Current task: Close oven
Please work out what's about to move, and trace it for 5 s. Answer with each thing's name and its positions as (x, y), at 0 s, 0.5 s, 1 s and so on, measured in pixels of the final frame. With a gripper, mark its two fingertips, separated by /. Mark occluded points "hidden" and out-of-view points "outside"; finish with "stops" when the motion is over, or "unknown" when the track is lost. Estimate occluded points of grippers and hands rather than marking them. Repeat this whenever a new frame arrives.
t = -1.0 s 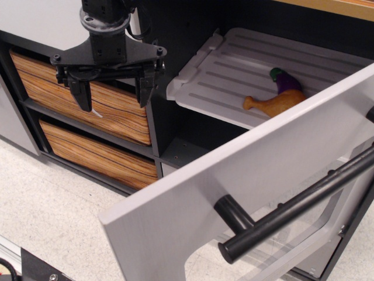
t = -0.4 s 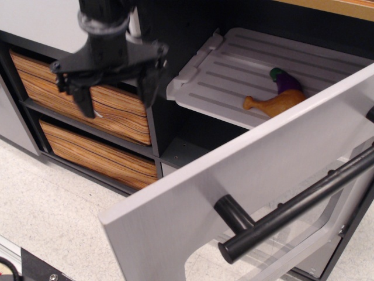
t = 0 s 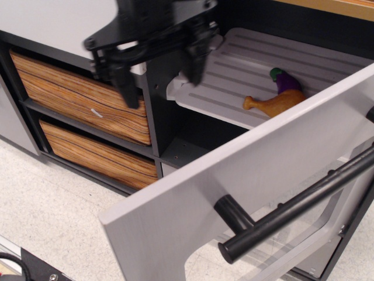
gray oven door with black handle: (257, 202) (257, 202) (257, 202) (245, 188) (233, 174) (228, 153) (227, 150) (227, 147) (236, 118) (245, 110) (254, 102)
black robot gripper: (134, 108)/(196, 84) (204, 124)/(280, 90) (271, 156)/(354, 115) (246, 144)/(322, 108) (220, 132)/(290, 101) (207, 144)/(284, 109) (240, 225)/(311, 208) (240, 200)/(304, 183) (224, 164)/(282, 144) (218, 140)/(273, 120) (211, 117)/(264, 95)

